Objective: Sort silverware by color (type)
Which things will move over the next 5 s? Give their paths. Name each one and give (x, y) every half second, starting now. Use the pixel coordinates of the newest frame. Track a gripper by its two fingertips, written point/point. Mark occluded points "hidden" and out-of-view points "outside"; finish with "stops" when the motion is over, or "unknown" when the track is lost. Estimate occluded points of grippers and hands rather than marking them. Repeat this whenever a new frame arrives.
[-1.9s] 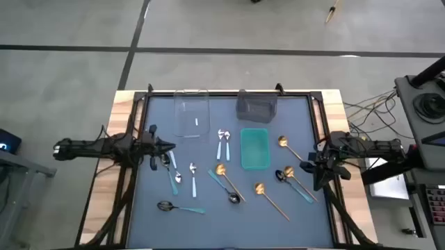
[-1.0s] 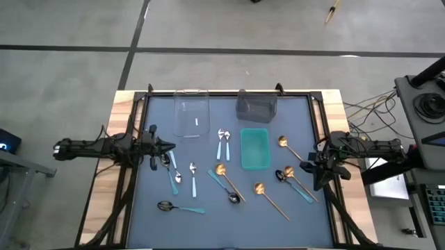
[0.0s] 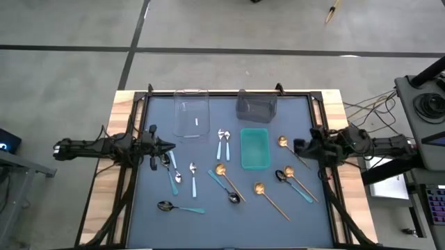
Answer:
robot's left gripper: (176, 146)/(176, 146) (176, 146)/(176, 146) (146, 114)/(146, 114) (168, 118)/(168, 118) (176, 110)/(176, 110) (179, 121)/(179, 121) (178, 101)/(178, 101) (178, 90)/(178, 90) (173, 82)/(173, 82) stops
robot's right gripper: (288, 156)/(288, 156) (259, 134)/(259, 134) (251, 114)/(251, 114) (240, 112)/(240, 112) (264, 117)/(264, 117) (292, 133)/(292, 133) (297, 139)/(297, 139) (287, 142)/(288, 142) (286, 146)/(287, 145) (285, 150)/(289, 147) (287, 149)/(292, 146)

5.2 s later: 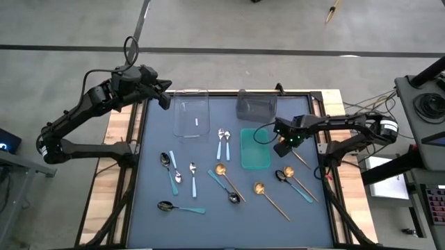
gold spoon: (293, 152) (293, 152) (293, 151) (274, 124) (243, 101) (219, 93) (200, 91) (188, 93) (190, 97) (194, 100) (197, 104)
robot's left gripper: (172, 83)/(172, 83) (172, 83)/(172, 83) (171, 80)/(171, 80) (169, 76)/(169, 76) (169, 76)/(169, 76) (162, 76)/(162, 76) (154, 69)/(154, 69) (143, 76)/(143, 76) (136, 78)/(136, 78) (141, 80)/(141, 80) (142, 79)/(142, 79)
robot's right gripper: (285, 149)/(289, 146) (287, 148)/(288, 147) (287, 145)/(287, 145) (272, 121)/(272, 121) (237, 93)/(237, 93) (209, 85)/(210, 85) (194, 83)/(194, 83) (186, 85)/(186, 85) (184, 87)/(184, 87) (192, 91)/(192, 91) (197, 94)/(197, 94)

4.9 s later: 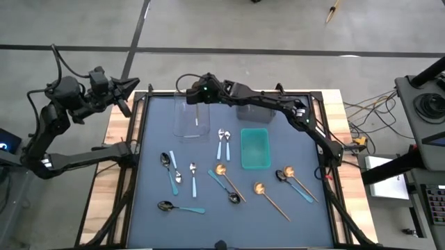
gold spoon: (197, 103) (198, 108) (200, 112) (201, 114) (202, 115) stops
robot's left gripper: (142, 80)/(142, 80) (145, 79)/(145, 79) (143, 80)/(143, 80) (143, 80)/(143, 80) (143, 81)/(143, 81) (143, 81)/(143, 81) (143, 81)/(143, 81) (143, 81)/(143, 81) (143, 82)/(143, 82) (147, 87)/(147, 87) (179, 92)/(179, 92)
robot's right gripper: (196, 94)/(196, 94) (196, 98)/(196, 98) (199, 102)/(199, 102) (200, 104)/(200, 104) (201, 105)/(201, 105) (201, 105)/(201, 105) (201, 105)/(201, 105) (201, 105)/(202, 105) (201, 104)/(203, 104) (203, 95)/(204, 94) (238, 66)/(240, 65)

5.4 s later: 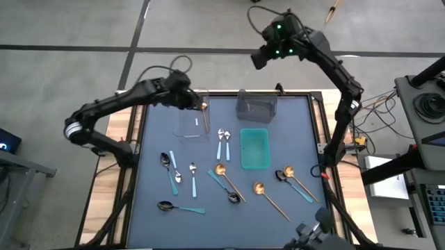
robot's left gripper: (196, 106)/(196, 106) (206, 112)/(206, 112) (204, 111)/(204, 111) (199, 105)/(205, 107) (199, 107)/(205, 109) (196, 108)/(202, 110) (201, 109)/(201, 110) (200, 104)/(200, 104) (202, 105)/(202, 105) (200, 105)/(200, 105) (203, 114)/(203, 114)

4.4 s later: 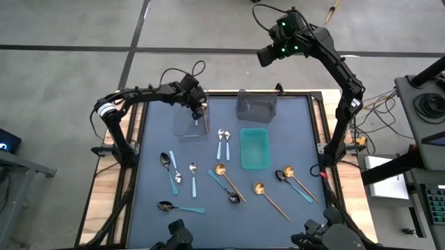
robot's left gripper: (201, 105)/(201, 105) (202, 113)/(202, 113) (203, 114)/(203, 114) (205, 114)/(205, 114) (198, 113)/(198, 113) (197, 110)/(197, 110) (193, 112)/(194, 112) stops

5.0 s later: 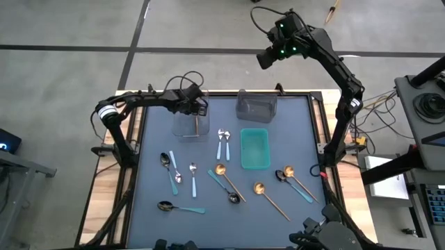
gold spoon: (197, 117) (197, 117) (194, 117) (194, 113) (195, 110) (194, 102) (199, 97) (207, 94) (210, 95) (211, 97) (213, 100)
robot's left gripper: (192, 110)/(195, 110) (189, 109)/(195, 110) (191, 109)/(193, 109) (195, 106)/(195, 106) (195, 103)/(195, 103) (194, 96)/(194, 96) (212, 83)/(212, 83) (213, 85)/(213, 85) (211, 84)/(211, 84) (215, 88)/(215, 88) (217, 89)/(217, 89)
robot's right gripper: (264, 56)/(265, 55) (264, 55)/(265, 55) (264, 55)/(265, 55) (264, 55)/(265, 55) (264, 55)/(265, 55) (261, 57)/(262, 57) (248, 63)/(249, 63) (235, 85)/(234, 84) (224, 76)/(223, 72) (221, 80)/(217, 72) (218, 83)/(216, 80)

